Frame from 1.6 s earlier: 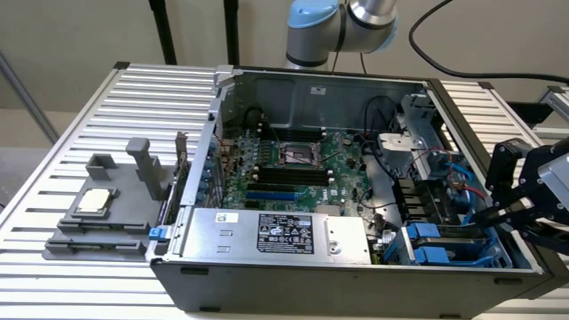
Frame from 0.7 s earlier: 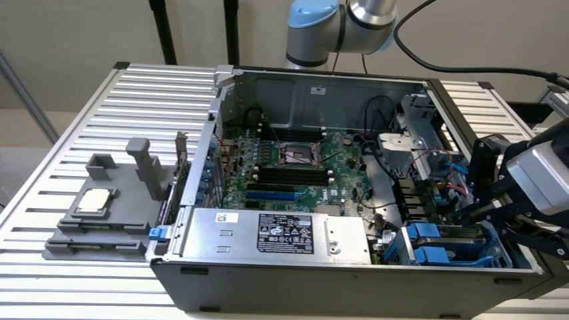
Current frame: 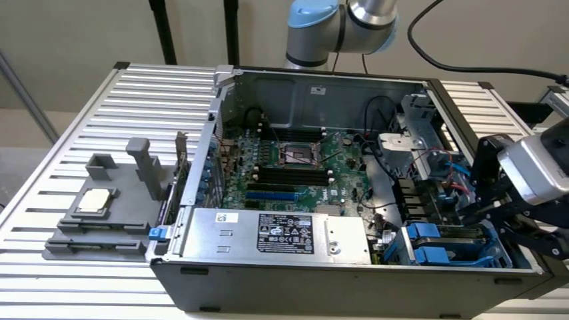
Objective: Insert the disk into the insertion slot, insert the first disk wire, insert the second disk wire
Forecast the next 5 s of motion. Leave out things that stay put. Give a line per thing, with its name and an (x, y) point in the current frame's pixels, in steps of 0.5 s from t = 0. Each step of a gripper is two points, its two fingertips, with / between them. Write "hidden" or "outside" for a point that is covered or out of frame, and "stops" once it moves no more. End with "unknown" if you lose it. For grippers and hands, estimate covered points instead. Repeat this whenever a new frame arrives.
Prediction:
black robot gripper: (457, 214)/(463, 222) (460, 214)/(466, 222) (462, 215)/(468, 222) (462, 216)/(468, 223) (462, 218)/(468, 224) (461, 219)/(467, 225) (459, 218)/(464, 225) (455, 218)/(460, 224) (450, 219)/(455, 225) stops

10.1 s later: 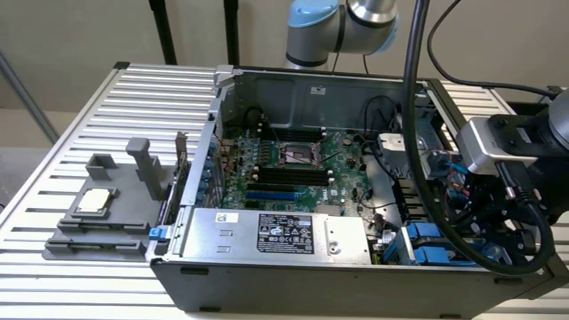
red and black power cable: (461, 196) (461, 196) (464, 195) (472, 194) hidden hidden hidden hidden hidden (472, 197) (472, 197)
black robot gripper: (442, 220)/(447, 226) (442, 220)/(448, 226) (450, 217)/(455, 223) (466, 210)/(471, 216) (459, 208)/(465, 214) (455, 206)/(461, 212) (455, 206)/(461, 212) (455, 206)/(461, 212) (454, 200)/(459, 207) (453, 191)/(458, 197) (449, 187)/(456, 200)

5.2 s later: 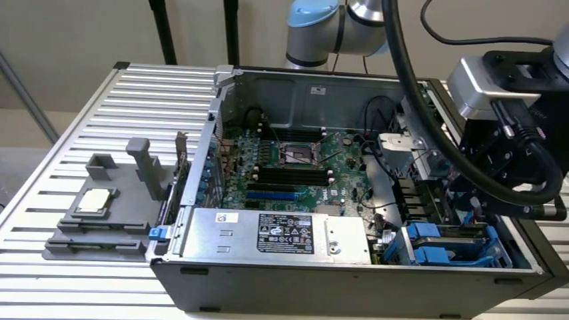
red and black power cable: (472, 197) (471, 196) (469, 195) (466, 195) (464, 195) (463, 195) (463, 195) (462, 195) (460, 195) (459, 195) hidden
black robot gripper: (448, 186)/(455, 201) (450, 186)/(458, 204) (450, 187)/(459, 206) (449, 188)/(459, 206) (448, 190)/(459, 208) (447, 194)/(458, 211) (446, 197)/(457, 215) (445, 201)/(455, 219) (443, 206)/(453, 223) (441, 210)/(451, 227) (439, 213)/(450, 229)

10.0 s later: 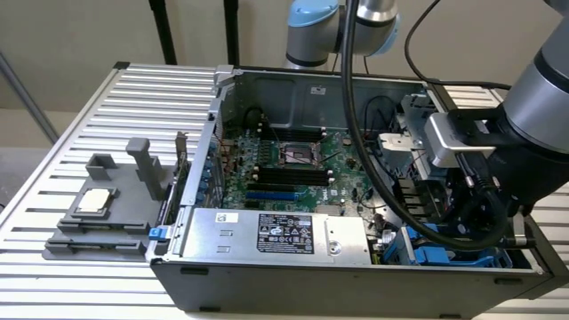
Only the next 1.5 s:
black robot gripper: (439, 225)/(445, 232) (438, 217)/(443, 224) (434, 214)/(439, 221) (429, 213)/(434, 220)

